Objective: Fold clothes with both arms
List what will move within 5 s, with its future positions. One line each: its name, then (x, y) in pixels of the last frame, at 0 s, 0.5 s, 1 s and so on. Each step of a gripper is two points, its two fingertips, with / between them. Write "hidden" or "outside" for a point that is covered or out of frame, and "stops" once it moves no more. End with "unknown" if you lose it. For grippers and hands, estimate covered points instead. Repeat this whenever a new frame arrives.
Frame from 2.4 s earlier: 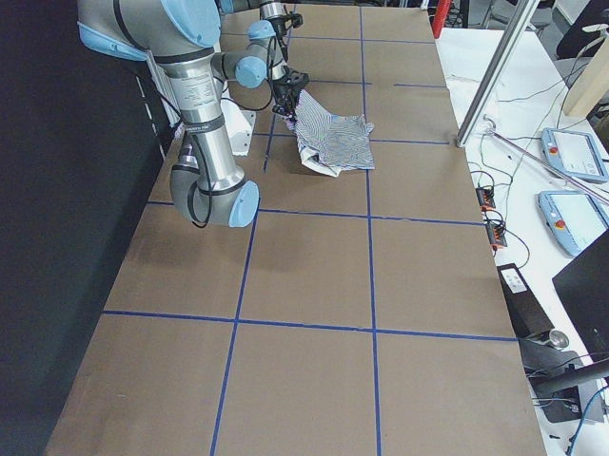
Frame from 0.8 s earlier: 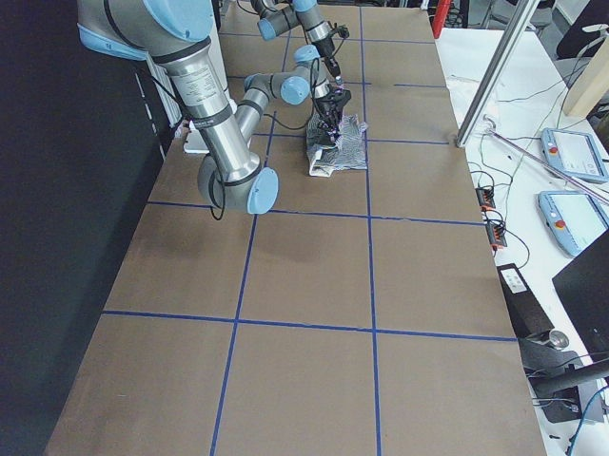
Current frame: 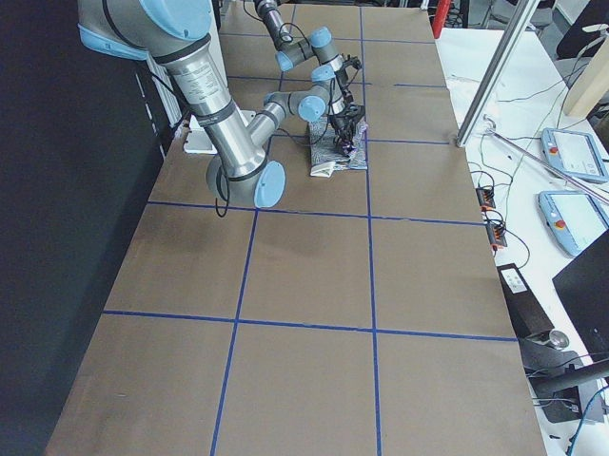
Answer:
robot's left gripper: (353, 111)/(353, 111) (351, 100)/(351, 104) (350, 94)/(350, 101) (350, 94)/(350, 100) (350, 93)/(350, 99) (350, 92)/(349, 98) (349, 97)/(349, 105) (349, 112)/(350, 121) (346, 118)/(347, 128) (355, 115)/(356, 126) (373, 105)/(375, 118)
robot's right gripper: (352, 150)/(351, 151) (354, 132)/(348, 143) (333, 124)/(330, 139) (332, 134)/(331, 147) (349, 141)/(347, 152) (379, 148)/(377, 159) (393, 141)/(392, 154) (390, 143)/(389, 157) stops

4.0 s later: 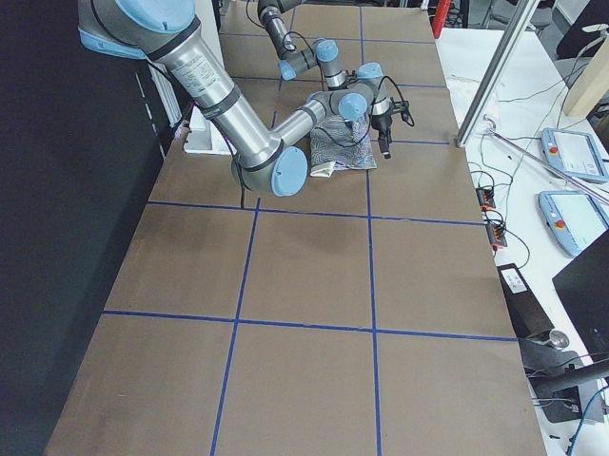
robot's left gripper: (346, 118)/(347, 128) (356, 115)/(357, 126) (374, 105)/(375, 117) (374, 89)/(372, 100) (357, 40)/(352, 53) (356, 2)/(347, 15) outside outside outside stops
robot's right gripper: (389, 144)/(388, 158) (389, 145)/(388, 159) (388, 147)/(387, 161) (380, 145)/(380, 161) (365, 163)/(369, 181) (343, 222)/(351, 245) (316, 278)/(317, 307) (300, 289)/(295, 322) (292, 294)/(284, 326) stops

